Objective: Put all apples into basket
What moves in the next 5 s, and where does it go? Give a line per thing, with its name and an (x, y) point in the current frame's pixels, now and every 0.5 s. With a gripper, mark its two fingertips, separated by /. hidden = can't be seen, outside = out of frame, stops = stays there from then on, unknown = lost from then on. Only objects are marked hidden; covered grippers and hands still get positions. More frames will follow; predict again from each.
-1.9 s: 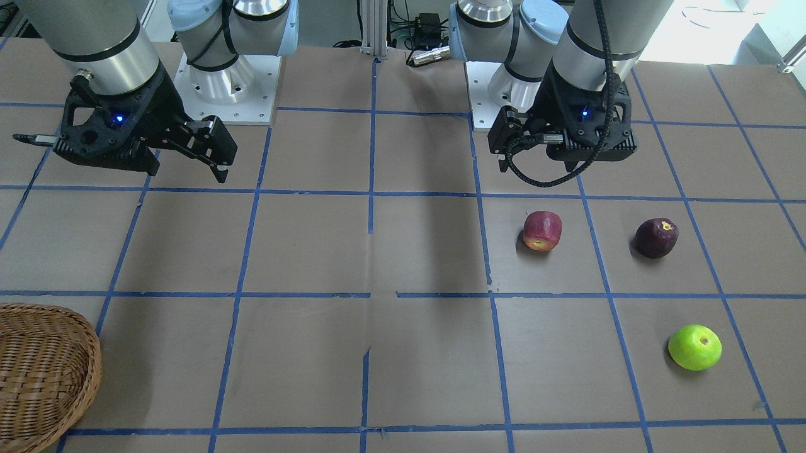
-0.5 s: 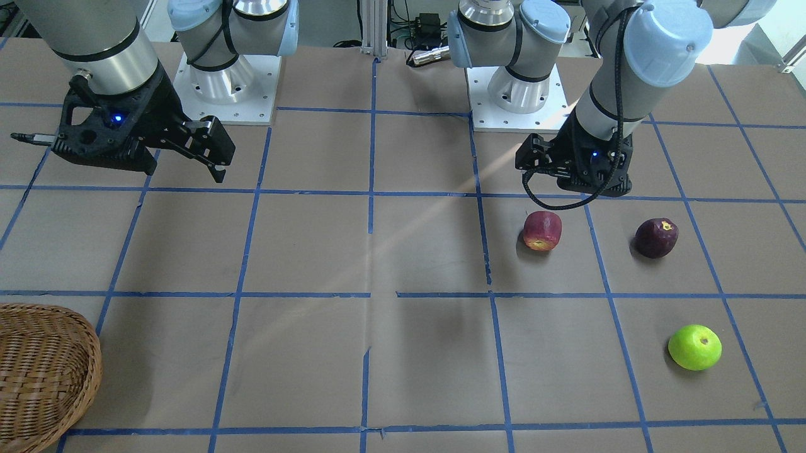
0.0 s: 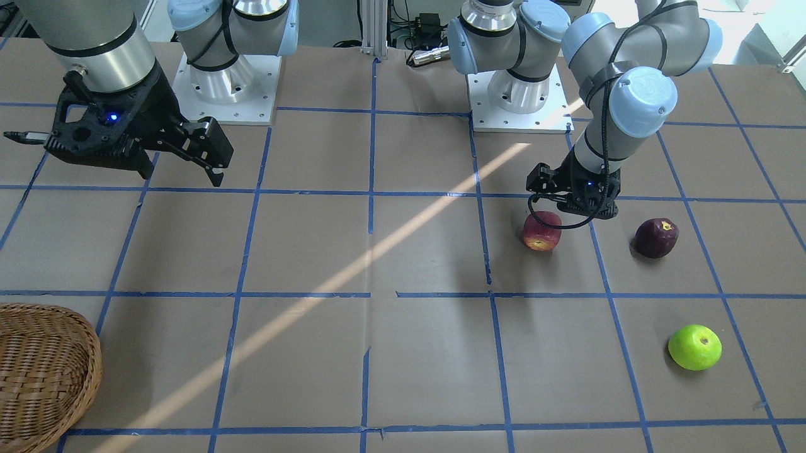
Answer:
red apple: (542, 230) (542, 230) (542, 230) (523, 233) (459, 243) (407, 259) (368, 273) (361, 279) stops
robot's left gripper: (579, 207)/(535, 198) (569, 222)/(527, 215) (561, 230)/(522, 223) (548, 232)/(513, 230) (462, 235)/(425, 237) (397, 253)/(361, 252) (393, 264)/(352, 261) (446, 246)/(398, 243) (590, 210)/(541, 210) (674, 229)/(629, 225) (685, 236)/(641, 229)
robot's right gripper: (218, 182)/(154, 175) (221, 183)/(157, 176) (219, 187)/(155, 181) (216, 190)/(153, 183) (214, 194)/(151, 188) (222, 210)/(161, 204) (225, 222)/(165, 216) (233, 232)/(175, 224) (319, 268)/(266, 260) (375, 286)/(326, 282) (384, 286)/(338, 283)

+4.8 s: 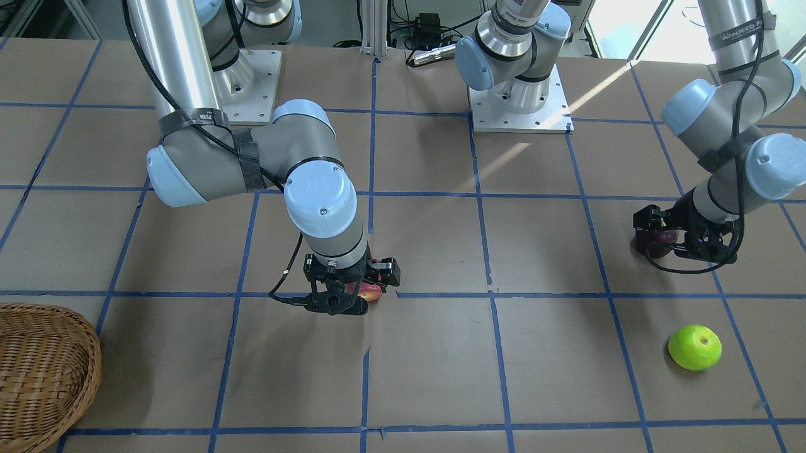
red apple: (366, 279) (366, 279) (366, 279) (330, 278) hidden hidden hidden hidden hidden hidden hidden
dark purple apple: (655, 238) (655, 238) (655, 238) (628, 238) (541, 245) (434, 254) (404, 262) (369, 278) stops
robot's left gripper: (682, 238)/(638, 231) (679, 235)/(637, 228) (669, 242)/(629, 236) (644, 243)/(610, 236) (571, 239)/(534, 236) (451, 251)/(411, 250) (395, 271)/(358, 267) (399, 273)/(354, 268) (464, 262)/(413, 258) (597, 269)/(543, 263) (699, 303)/(645, 294)
robot's right gripper: (382, 287)/(335, 284) (385, 283)/(340, 280) (388, 284)/(346, 281) (374, 287)/(335, 285) (201, 303)/(156, 296) (6, 327)/outside outside outside outside outside (123, 279)/(68, 274)

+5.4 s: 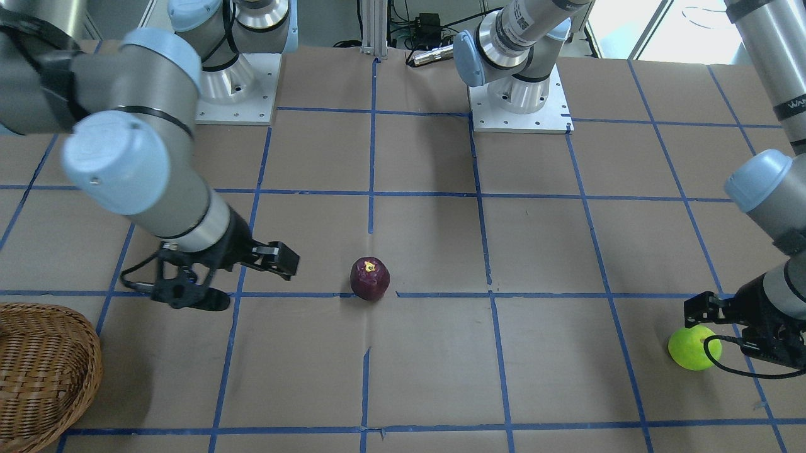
dark purple apple: (369, 278) (369, 278) (369, 278) (369, 278) (369, 278) (241, 291) (102, 305) (16, 326) (0, 350) (0, 361) (1, 363)
green apple: (694, 347) (692, 347) (690, 347) (626, 331) (547, 311) (478, 296) (409, 281) (372, 273) stops
robot's left gripper: (739, 334)/(687, 321) (729, 350)/(680, 337) (710, 358)/(665, 344) (680, 350)/(638, 336) (577, 320)/(533, 315) (471, 300)/(428, 302) (409, 282)/(369, 284) (399, 271)/(354, 273) (422, 232)/(373, 233) (485, 165)/(432, 161) (547, 150)/(491, 143)
robot's right gripper: (283, 273)/(231, 265) (367, 285)/(321, 273) (386, 282)/(342, 269) (393, 280)/(350, 269) (389, 282)/(355, 273) (337, 287)/(300, 276) (153, 300)/(109, 289) (15, 333)/outside (2, 360)/outside (14, 366)/outside (21, 363)/outside

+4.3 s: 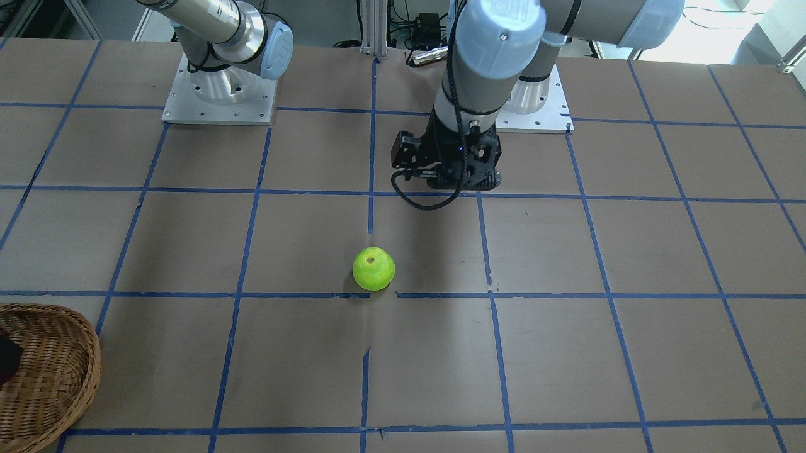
green apple: (373, 268) (373, 268) (373, 268) (373, 268) (373, 268) (374, 269) (375, 271) (377, 279) (331, 292) (212, 315) (93, 337)
robot's left gripper: (463, 180)/(411, 178) (535, 154)/(479, 146) (576, 149)/(517, 149) stops
robot's right gripper: (10, 366)/outside (19, 365)/outside (18, 350)/outside (133, 309)/(73, 306) (305, 281)/(253, 276) (381, 275)/(336, 269) (399, 272)/(356, 266) (401, 273)/(361, 268) (380, 289)/(338, 282) (215, 328)/(169, 314) (82, 342)/(27, 336)

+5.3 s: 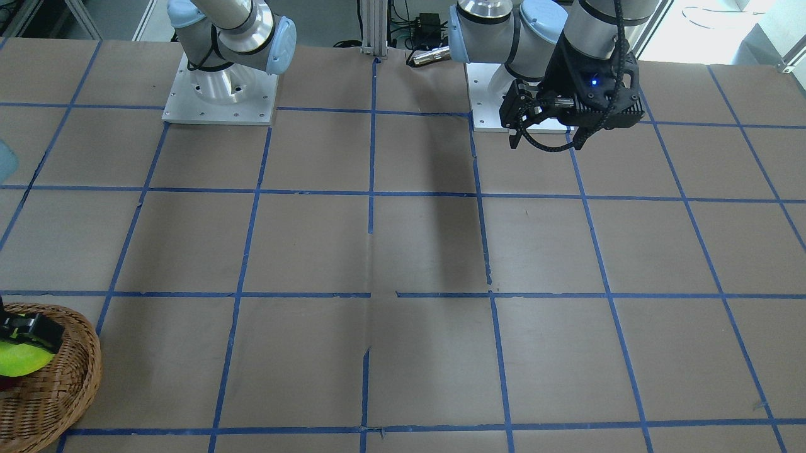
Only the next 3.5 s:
green apple: (21, 351) (28, 356) (35, 360) (44, 362) (52, 364) stops
robot's right gripper: (44, 350)/outside (56, 355)/(6, 353) (65, 359)/(17, 357) (59, 350)/(5, 348) (111, 276)/(52, 273) (219, 188)/(163, 183) (225, 164)/(166, 159) (240, 154)/(180, 151)

